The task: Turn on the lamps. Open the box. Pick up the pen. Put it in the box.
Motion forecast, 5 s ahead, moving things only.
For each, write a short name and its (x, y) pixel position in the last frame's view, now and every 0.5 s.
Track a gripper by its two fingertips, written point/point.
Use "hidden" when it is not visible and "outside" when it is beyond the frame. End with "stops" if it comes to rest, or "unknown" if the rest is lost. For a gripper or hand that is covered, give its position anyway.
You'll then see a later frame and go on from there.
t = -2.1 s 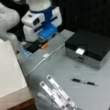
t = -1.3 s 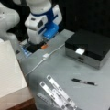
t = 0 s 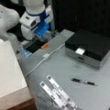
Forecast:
gripper: (35, 38)/(45, 30) (33, 39)/(43, 32) (33, 40)/(42, 33) (33, 41)/(43, 34) (35, 41)/(39, 38) (36, 42)/(37, 42) (37, 43)/(37, 43) (38, 46)/(38, 46) (40, 51)/(40, 51) (41, 53)/(41, 53) (42, 54)/(42, 54)

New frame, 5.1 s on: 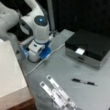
gripper: (42, 55)/(42, 55) (43, 56)/(43, 56) (44, 57)/(44, 57) (43, 58)/(43, 58) (42, 55)/(42, 55) (41, 52)/(41, 52) (41, 48)/(41, 48) (39, 45)/(42, 43) (36, 45)/(43, 38) (38, 43)/(47, 35) (47, 42)/(56, 33)

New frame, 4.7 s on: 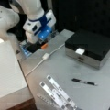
gripper: (42, 42)/(50, 33) (51, 43)/(59, 33) (59, 50)/(67, 38) (64, 51)/(73, 39) (68, 55)/(77, 44) (71, 57)/(79, 45) (75, 53)/(81, 40) (74, 54)/(80, 42) (76, 56)/(81, 44) (78, 57)/(83, 44) (79, 59)/(83, 46)

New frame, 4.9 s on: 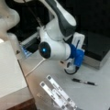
black box lid: (91, 42) (91, 42) (91, 42) (91, 42) (91, 42) (91, 40) (92, 37) (93, 33) (94, 30) (95, 26) (96, 24)
gripper: (79, 59)/(83, 46) (79, 58)/(84, 45) (80, 55)/(83, 44) (82, 50)/(83, 47) (82, 49)/(82, 48) (82, 46)/(83, 45) (83, 41)/(84, 40) (84, 37)/(85, 35) (87, 31)/(87, 30) (91, 23)/(91, 22) (94, 18)/(94, 17)

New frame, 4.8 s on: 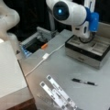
black box lid: (96, 24) (97, 23) (98, 21) (99, 20) (100, 20) (101, 20) (102, 20) stops
gripper: (93, 20)/(93, 18) (96, 15)/(96, 13) (102, 9)/(103, 4) (104, 11)/outside (103, 11)/outside (103, 10)/outside (99, 12)/outside (89, 22)/(94, 7) (80, 34)/(86, 19) (72, 42)/(79, 29) (66, 50)/(74, 38)

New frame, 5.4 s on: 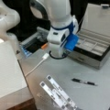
gripper: (64, 55)/(72, 43) (68, 61)/(75, 50) (74, 63)/(79, 53) (77, 65)/(80, 55) (80, 69)/(82, 57) (83, 72)/(81, 61) (85, 76)/(82, 64) (87, 79)/(82, 68) (88, 82)/(84, 70) (88, 84)/(83, 73) (88, 85)/(83, 74)

